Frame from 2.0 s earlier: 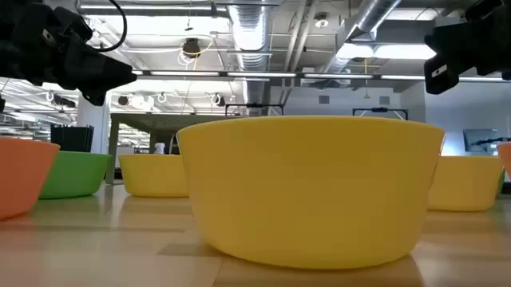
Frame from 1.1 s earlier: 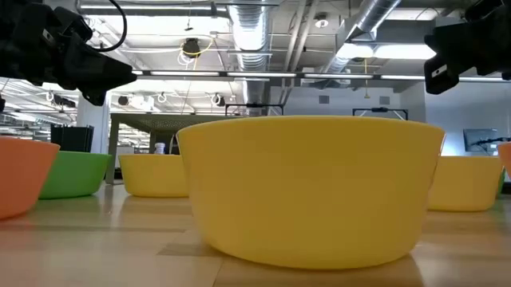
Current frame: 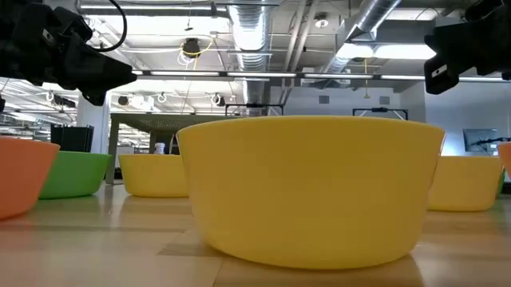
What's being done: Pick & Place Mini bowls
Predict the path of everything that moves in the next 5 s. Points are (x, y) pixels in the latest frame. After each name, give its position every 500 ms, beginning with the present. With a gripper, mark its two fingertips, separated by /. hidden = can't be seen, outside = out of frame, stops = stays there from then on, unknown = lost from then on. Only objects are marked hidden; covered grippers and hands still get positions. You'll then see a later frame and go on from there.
robot's left gripper: (135, 77)/(131, 71) (135, 77)/(131, 71) (135, 77)/(131, 71) (135, 77)/(131, 71) (136, 73)/(132, 67) (138, 32)/(137, 26) (170, 18)/(169, 13) (173, 42)/(173, 35) (167, 58)/(166, 50) (178, 35)/(177, 26) (155, 103)/(149, 99)
robot's right gripper: (432, 36)/(425, 41) (432, 36)/(425, 41) (432, 36)/(425, 41) (432, 36)/(425, 41) (432, 36)/(425, 41) (432, 36)/(425, 41) (432, 36)/(425, 41) (427, 30)/(421, 35) (419, 4)/(415, 9) outside/(354, 7) (296, 54)/(295, 61)

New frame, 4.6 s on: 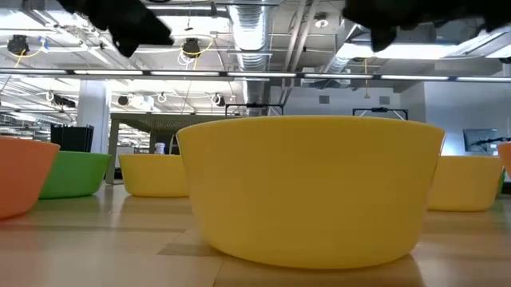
yellow mini bowl: (158, 175) (158, 175) (158, 175) (164, 163) (171, 101) (166, 85) (163, 101) (161, 107) stops
robot's left gripper: (171, 43)/(168, 35) (159, 116)/(153, 113) (160, 159)/(147, 158) (162, 163)/(159, 163) (175, 68)/(175, 68) (169, 83)/(169, 83) (169, 102)/(169, 102) (179, 91)/(181, 92) (185, 48)/(185, 44) (114, 77)/(105, 68) (11, 135)/outside
robot's right gripper: (341, 8)/(338, 15) (291, 67)/(292, 73) (288, 77)/(289, 84) stops

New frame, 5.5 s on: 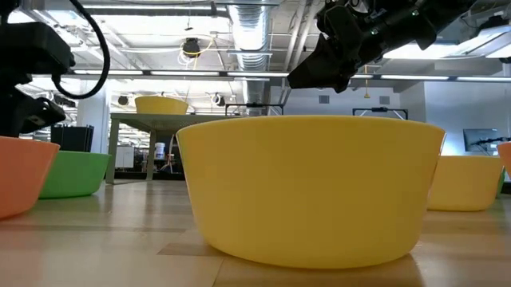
green mini bowl: (66, 175) (130, 121) (194, 67) (211, 83) (216, 107) stops
orange mini bowl: hidden hidden hidden hidden hidden hidden hidden hidden (261, 110) (274, 94) (269, 105)
robot's left gripper: (4, 157)/outside (68, 89)/(68, 89) (192, 31)/(192, 31) (221, 85)/(221, 85) (218, 104)/(219, 104) (224, 92)/(226, 92) (209, 15)/(208, 11) (187, 25)/(183, 21) (187, 26)/(183, 22) (188, 22)/(184, 19) (190, 18)/(186, 14)
robot's right gripper: (287, 80)/(289, 85) (287, 79)/(289, 85) (287, 79)/(289, 84) (287, 79)/(289, 84) (287, 79)/(289, 84) (275, 99)/(275, 105) (277, 157)/(273, 157) (275, 170)/(275, 169) (252, 67)/(252, 67) (267, 77)/(267, 77) (261, 103)/(261, 103)

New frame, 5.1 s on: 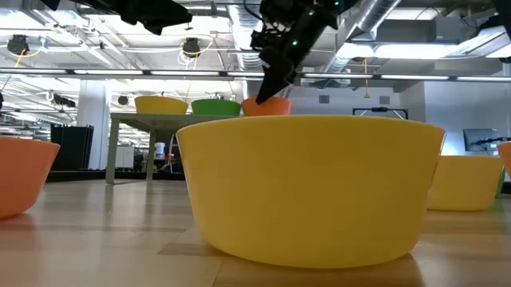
orange mini bowl: (6, 178) (6, 178) (6, 178) (6, 178) (6, 178) (6, 178) (6, 178) (6, 178) (6, 178) (6, 178) (26, 164)
robot's left gripper: (190, 18)/(186, 14) (190, 16)/(187, 12) (191, 15)/(187, 11) (192, 10)/(188, 6) (195, 10)/(191, 3) (195, 61)/(186, 51) (108, 83)/(95, 71) (84, 93)/(72, 82) (79, 122)/(67, 113) (74, 112)/(63, 100) (31, 167)/(12, 159)
robot's right gripper: (257, 103)/(257, 103) (250, 100)/(251, 100) (247, 73)/(249, 73) (289, 17)/(289, 21) (293, 65)/(289, 74) (301, 84)/(298, 92) stops

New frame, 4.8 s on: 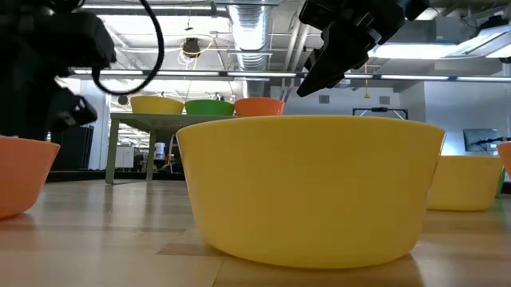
orange mini bowl: (6, 178) (54, 143) (140, 122) (188, 120) (192, 121) (220, 129) (259, 87) (277, 61) (290, 52) (292, 60) (276, 72)
robot's left gripper: (34, 146)/(15, 135) (43, 159)/(42, 159) (168, 113)/(168, 113) (176, 126)/(176, 126) (178, 123)/(179, 122) (186, 116)/(189, 111) (189, 102)/(190, 97) (186, 89)/(186, 83) (183, 52)/(182, 47) (166, 14)/(164, 8) (170, 3)/outside
robot's right gripper: (304, 87)/(299, 93) (300, 83)/(294, 89) (259, 48)/(251, 48) (218, 95)/(204, 86) (208, 122)/(206, 120) (234, 134)/(233, 134) (269, 85)/(269, 85) (285, 53)/(285, 53) (287, 51)/(287, 51) (292, 66)/(292, 66) (267, 59)/(267, 59)

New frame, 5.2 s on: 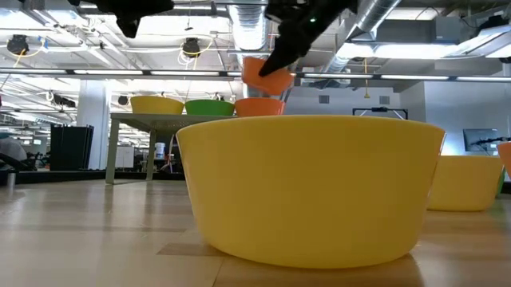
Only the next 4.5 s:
orange mini bowl: (267, 77) (263, 87) (262, 92) (261, 105) stops
robot's right gripper: (259, 75)/(259, 75) (257, 89)/(257, 89) (259, 91)/(259, 91) (255, 89)/(256, 89) (253, 60)/(252, 62) (297, 76)/(292, 82) (340, 106)/(327, 113) (357, 137)/(342, 141) (353, 145)/(338, 149) (357, 170)/(344, 172)

